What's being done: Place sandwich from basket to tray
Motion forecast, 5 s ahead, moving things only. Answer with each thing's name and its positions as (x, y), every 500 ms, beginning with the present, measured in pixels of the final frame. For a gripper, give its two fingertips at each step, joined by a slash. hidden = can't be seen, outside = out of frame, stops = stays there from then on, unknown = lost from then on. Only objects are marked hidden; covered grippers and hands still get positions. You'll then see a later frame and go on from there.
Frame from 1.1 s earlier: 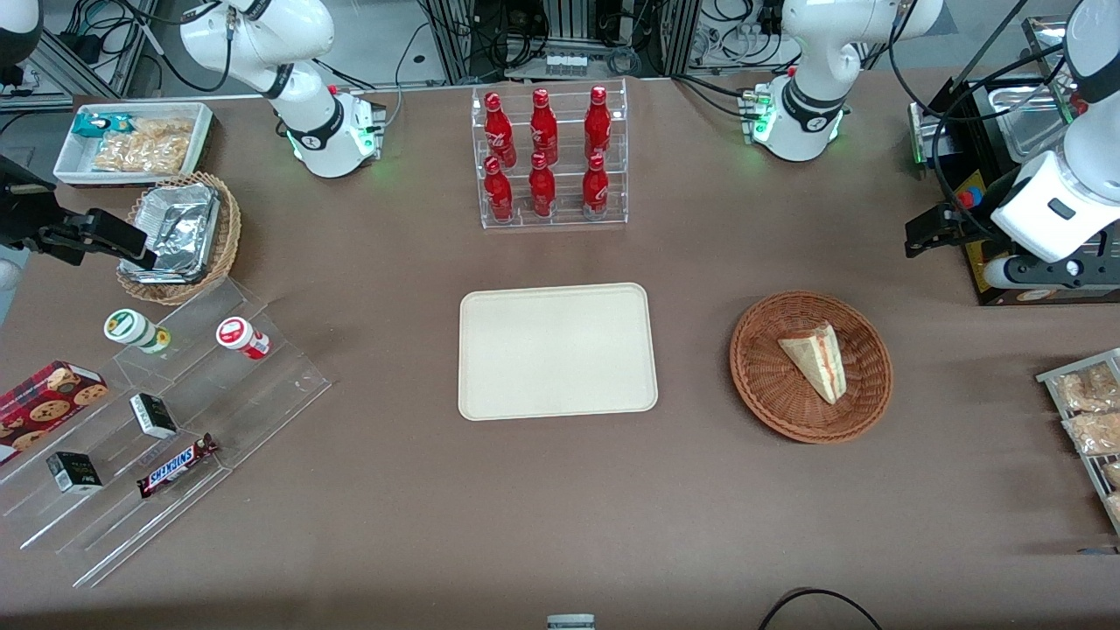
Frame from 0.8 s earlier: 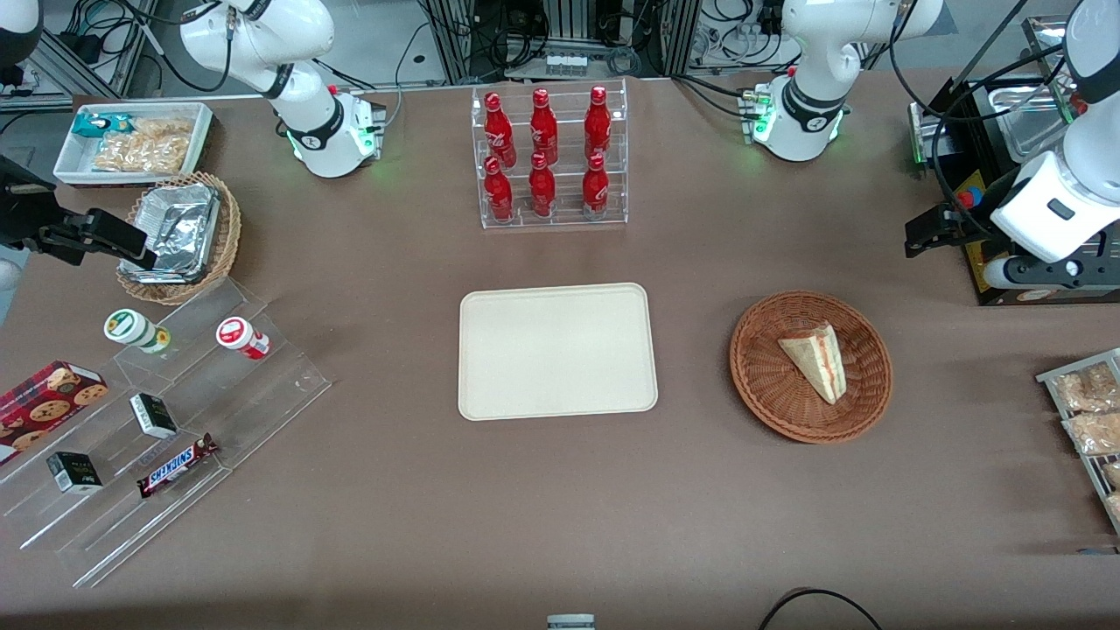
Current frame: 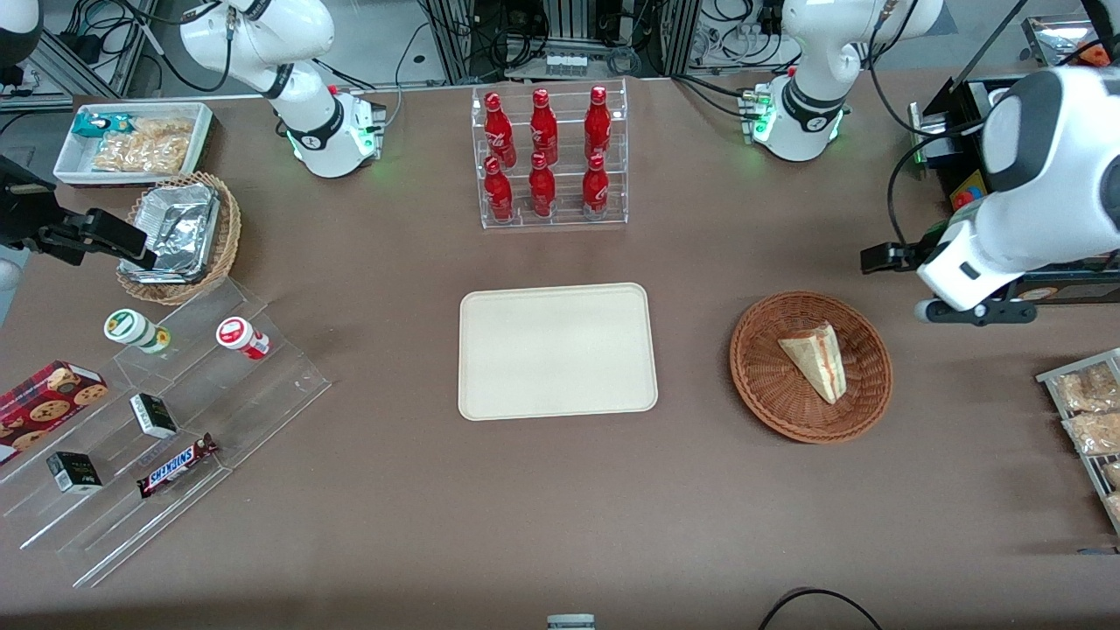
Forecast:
triangular sandwich: (815, 360) (815, 360) (815, 360) (815, 360) (815, 360) (815, 360) (815, 360) (821, 358) (771, 351) (704, 343) (622, 346)
gripper: (867, 268)/(927, 268) (837, 299)/(890, 299) (828, 311)/(879, 307) (815, 335)/(859, 318) (808, 350)/(844, 324) (801, 353)/(835, 327) (806, 359)/(827, 343) (816, 352)/(824, 346) (787, 330)/(794, 327) (698, 320)/(705, 319) (614, 327)/(621, 326)

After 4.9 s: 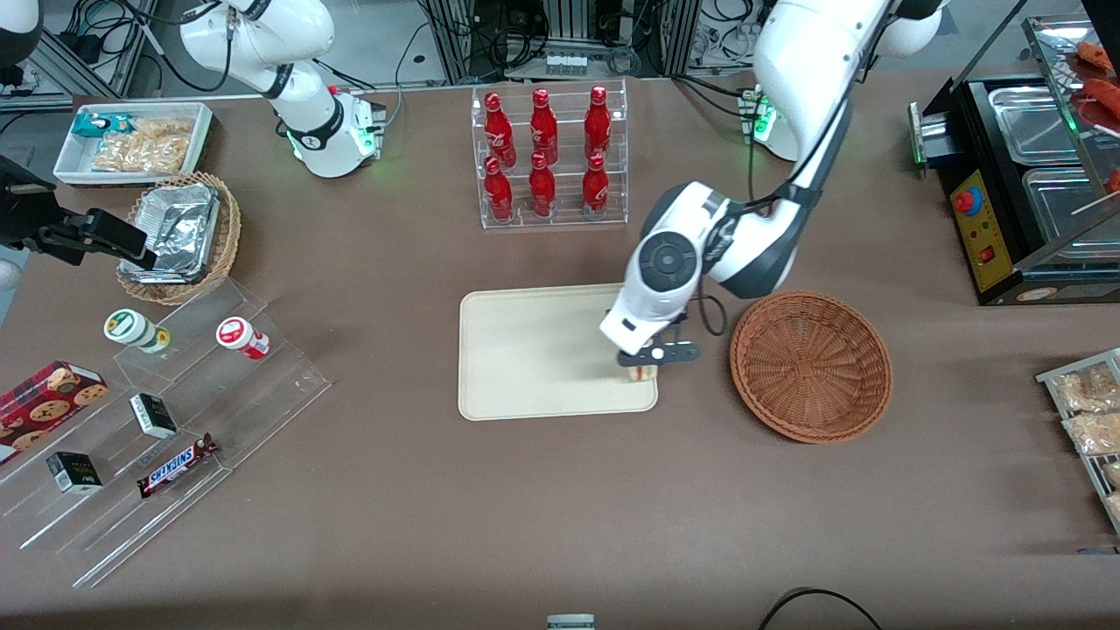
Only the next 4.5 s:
triangular sandwich: (641, 347) (578, 345) (559, 348) stops
gripper: (637, 327)/(644, 326) (574, 326)/(580, 324) (554, 330)/(560, 329) (547, 336)/(561, 334) (524, 338)/(570, 331) (548, 311)/(600, 301) (639, 318)/(695, 305) (727, 314)/(786, 304) (825, 261)/(890, 259) (917, 227)/(987, 229)

